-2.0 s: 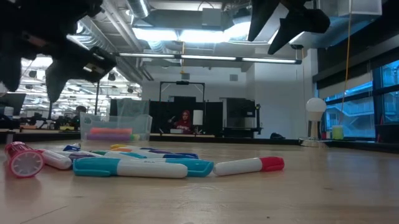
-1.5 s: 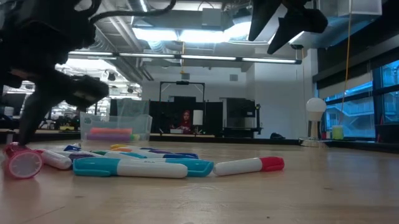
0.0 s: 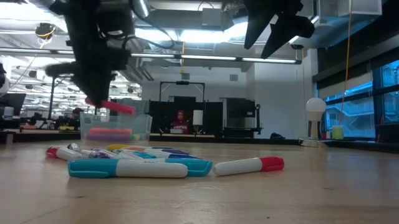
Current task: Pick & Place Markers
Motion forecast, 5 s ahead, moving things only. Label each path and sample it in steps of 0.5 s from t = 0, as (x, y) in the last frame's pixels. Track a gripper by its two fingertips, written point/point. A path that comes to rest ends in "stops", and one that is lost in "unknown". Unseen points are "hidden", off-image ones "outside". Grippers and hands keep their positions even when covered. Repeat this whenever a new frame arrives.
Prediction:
pink highlighter: (110, 106) (110, 116) (110, 126) (110, 132) stops
yellow-orange highlighter: hidden hidden hidden hidden hidden hidden hidden (42, 125) (57, 126) (82, 127) (107, 128)
robot's left gripper: (104, 107)/(100, 108) (109, 105)/(108, 107) (111, 105)/(109, 106) (73, 75)/(57, 66) (41, 88)/(13, 79) (14, 136)/outside outside (20, 156)/(4, 156) (98, 103)/(94, 103) (111, 104)/(110, 105) (115, 113)/(115, 115)
robot's right gripper: (247, 50)/(263, 59) (247, 50)/(264, 59) (246, 49)/(263, 59) (245, 50)/(262, 58) (244, 49)/(260, 58) (245, 48)/(261, 57) (245, 48)/(260, 57) (238, 46)/(254, 55) (243, 56)/(258, 63) (242, 67)/(260, 74) (246, 64)/(264, 74)

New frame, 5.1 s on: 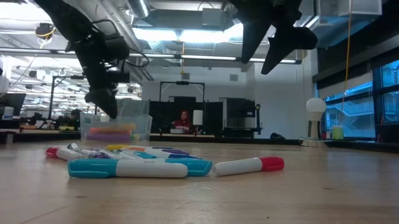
robot's left gripper: (115, 116)/(114, 118) (136, 92)/(132, 87) (129, 104)/(119, 100) (130, 138)/(119, 138) (123, 154)/(118, 155) (79, 91)/(75, 90) outside outside outside (81, 94)/(63, 94) (77, 147)/(62, 148)
robot's right gripper: (246, 64)/(264, 74) (242, 80)/(259, 85) (227, 77)/(246, 83) (224, 72)/(244, 80) (226, 69)/(246, 79) (223, 71)/(241, 80) (215, 75)/(232, 82) (213, 76)/(229, 84) (213, 76)/(229, 84) (213, 76)/(230, 84) (217, 70)/(235, 81)

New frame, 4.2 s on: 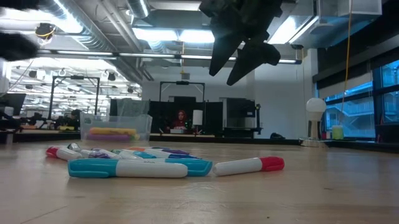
dark-capped white marker: (75, 148) (73, 145) (72, 142) (71, 140) hidden hidden hidden hidden hidden hidden hidden
red-capped white marker: (64, 154) (64, 154) (64, 154) (64, 154) (64, 154) (64, 154) (64, 154) (58, 138) (49, 111) hidden hidden
blue-capped white marker: (106, 154) (106, 154) (106, 154) (106, 154) (106, 154) (106, 154) (106, 154) (109, 154) (114, 154) stops
robot's left gripper: outside (90, 114)/(73, 115) (71, 156)/(60, 156) (14, 97)/(7, 95) outside outside (79, 96)/(61, 94) (61, 150)/(44, 152) (43, 149)/(36, 149) outside outside
robot's right gripper: (213, 76)/(230, 85) (214, 73)/(231, 83) (217, 69)/(235, 79) (217, 70)/(234, 80) (215, 76)/(231, 84) (216, 77)/(231, 85) (216, 77)/(231, 85) (221, 75)/(236, 83) (221, 75)/(236, 84) (212, 75)/(227, 83) (207, 72)/(222, 81)

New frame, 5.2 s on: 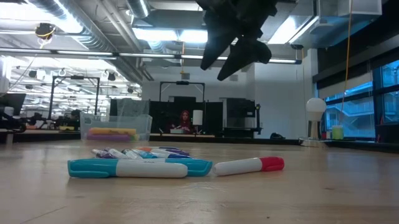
blue-capped white marker: (158, 150) (158, 150) (158, 150) (158, 150) (158, 150) (158, 150) (100, 112) hidden hidden hidden hidden
robot's left gripper: outside outside outside (111, 89)/(94, 89) (158, 133)/(148, 134) (143, 163)/(136, 165) (89, 108)/(85, 108) outside outside outside (61, 72)/(40, 67)
robot's right gripper: (204, 70)/(220, 80) (205, 68)/(220, 80) (205, 69)/(221, 81) (224, 79)/(241, 86) (253, 84)/(271, 88) (260, 84)/(277, 87) (257, 85)/(272, 86) (235, 82)/(250, 85) (226, 83)/(241, 87) (224, 82)/(239, 87) (222, 79)/(239, 86)

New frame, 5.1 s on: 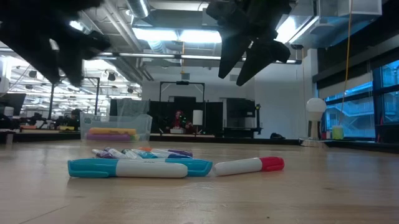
purple-capped white marker: (110, 156) (110, 156) (113, 156) (96, 128) (5, 49) hidden hidden hidden hidden hidden hidden
blue-capped white marker: (117, 154) (117, 154) (117, 154) hidden (122, 154) (122, 154) (122, 154) (122, 154) (113, 154) (87, 155) (70, 155)
green-capped white marker: (133, 156) (133, 156) (134, 155) (141, 154) stops
robot's left gripper: (76, 85)/(57, 81) (96, 118)/(77, 116) (100, 151)/(83, 152) (82, 156)/(78, 156) outside outside (82, 89)/(64, 86) (118, 137)/(104, 139) (110, 160)/(103, 161) (97, 141)/(94, 142) outside
robot's right gripper: (222, 79)/(239, 85) (232, 76)/(249, 82) (236, 75)/(253, 81) (240, 74)/(257, 81) (235, 76)/(252, 82) (227, 73)/(245, 80) (237, 72)/(256, 80) (262, 73)/(280, 80) (267, 75)/(285, 81) (263, 76)/(281, 81) (247, 77)/(265, 82)

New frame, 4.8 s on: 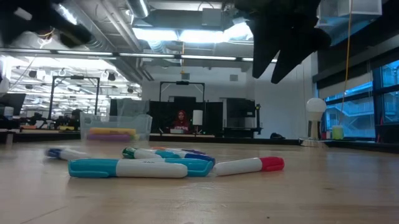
robot's left gripper: (6, 52)/(4, 51) (86, 50)/(77, 45) (97, 104)/(78, 97) (108, 107)/(94, 102) (127, 112)/(120, 111) (137, 125)/(133, 123) (122, 160)/(115, 161) (121, 162)/(118, 163) (124, 149)/(124, 149) (113, 113)/(113, 113) (91, 90)/(91, 90)
robot's right gripper: (257, 78)/(275, 83) (231, 74)/(250, 81) (231, 71)/(250, 80) (233, 72)/(249, 80) (232, 78)/(247, 85) (225, 76)/(240, 84) (211, 71)/(227, 82) (210, 73)/(226, 84) (209, 77)/(225, 86) stops

